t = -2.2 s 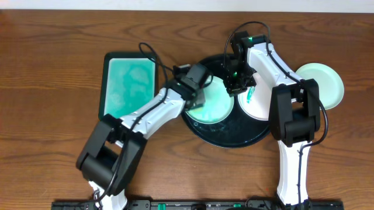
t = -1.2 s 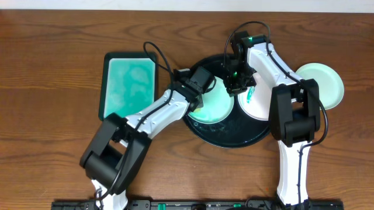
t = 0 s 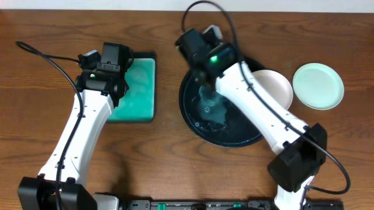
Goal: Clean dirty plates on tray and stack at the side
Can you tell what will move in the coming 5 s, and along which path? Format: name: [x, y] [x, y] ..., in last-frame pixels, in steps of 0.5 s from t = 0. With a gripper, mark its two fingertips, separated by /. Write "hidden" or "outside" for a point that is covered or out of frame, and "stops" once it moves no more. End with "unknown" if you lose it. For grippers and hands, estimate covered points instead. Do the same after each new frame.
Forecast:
mint green plate: hidden [222, 67] [217, 74] [255, 57] [314, 66] [320, 76] [318, 85] stops
white plate: [266, 94] [266, 94] [265, 94] [265, 94] [265, 94] [265, 94] [265, 94] [265, 94] [265, 94] [263, 94] [233, 93]
green and yellow sponge: hidden hidden hidden hidden hidden hidden [117, 91] [118, 91] [119, 93] [119, 92] [129, 89]
robot's left gripper: [101, 88]/[103, 88] [102, 89]/[103, 88] [102, 89]/[103, 88] [102, 90]/[103, 89] [102, 89]/[103, 89] [102, 89]/[103, 88] [103, 89]/[105, 88] [104, 89]/[105, 88] [104, 91]/[105, 90] [104, 91]/[105, 90] [119, 86]/[120, 85]
robot's right gripper: [238, 55]/[238, 55] [232, 50]/[232, 50] [233, 58]/[233, 58] [283, 56]/[283, 56] [343, 81]/[343, 81] [345, 97]/[346, 97] [329, 88]/[336, 97] [284, 90]/[303, 98] [277, 101]/[297, 107] [285, 96]/[291, 98] [258, 93]/[258, 93]

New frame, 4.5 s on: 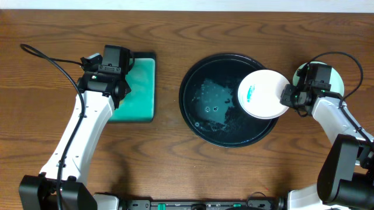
white plate: [265, 94] [235, 93] [216, 102] [217, 102] [216, 102] [215, 101] [215, 101] [215, 101] [222, 97] [234, 79] [243, 60]
green and yellow sponge: [119, 93] [128, 89] [167, 88] [201, 94] [214, 101] [212, 99] [212, 96] [203, 100] [195, 97] hidden [129, 91]
robot's left gripper: [104, 91]/[105, 90] [115, 86]/[116, 86] [161, 90]/[162, 90] [211, 93]/[212, 92] [205, 101]/[206, 101] [193, 96]/[194, 96] [211, 97]/[212, 97] [189, 96]/[191, 96] [168, 75]/[169, 75] [124, 85]/[125, 85] [118, 89]/[119, 89]
robot's right gripper: [284, 96]/[291, 98] [262, 93]/[262, 93] [240, 101]/[240, 101] [239, 100]/[239, 100] [239, 100]/[239, 100] [238, 100]/[238, 100] [238, 100]/[238, 100] [238, 100]/[238, 100] [241, 101]/[241, 101] [262, 73]/[262, 73] [257, 47]/[257, 47]

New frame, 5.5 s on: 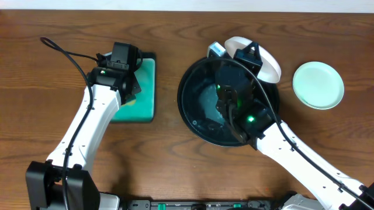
white plate: [253, 59] [247, 64] [245, 76] [294, 65] [326, 82] [322, 83] [318, 85] stops
robot's left gripper: [118, 89]/[119, 89] [118, 90]/[119, 90] [118, 90]/[120, 89] [118, 90]/[120, 89] [118, 90]/[120, 89] [119, 88]/[120, 88] [119, 85]/[120, 85] [119, 88]/[134, 81] [107, 91]/[128, 80] [103, 93]/[125, 81] [103, 93]/[125, 81]
robot's right gripper: [255, 46]/[255, 46] [258, 49]/[258, 49] [261, 64]/[261, 64] [328, 70]/[328, 70] [350, 98]/[350, 98] [343, 91]/[352, 101] [348, 75]/[367, 97] [316, 72]/[344, 87] [294, 113]/[325, 123] [289, 128]/[321, 137] [287, 129]/[320, 137]

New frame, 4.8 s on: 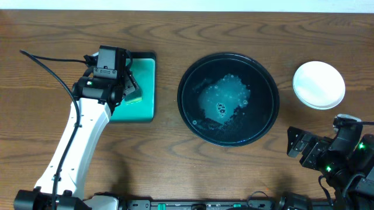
robot's left gripper: [103, 93]/[125, 81] [103, 93]/[125, 81] [103, 93]/[125, 81] [103, 93]/[125, 81] [103, 93]/[125, 81] [103, 93]/[125, 81] [103, 93]/[125, 81] [102, 99]/[125, 87] [101, 105]/[126, 98] [90, 125]/[115, 118] [93, 125]/[117, 118]
robot's right gripper: [290, 129]/[322, 139] [282, 130]/[317, 129] [271, 119]/[305, 114] [276, 113]/[308, 113] [274, 117]/[305, 120] stops

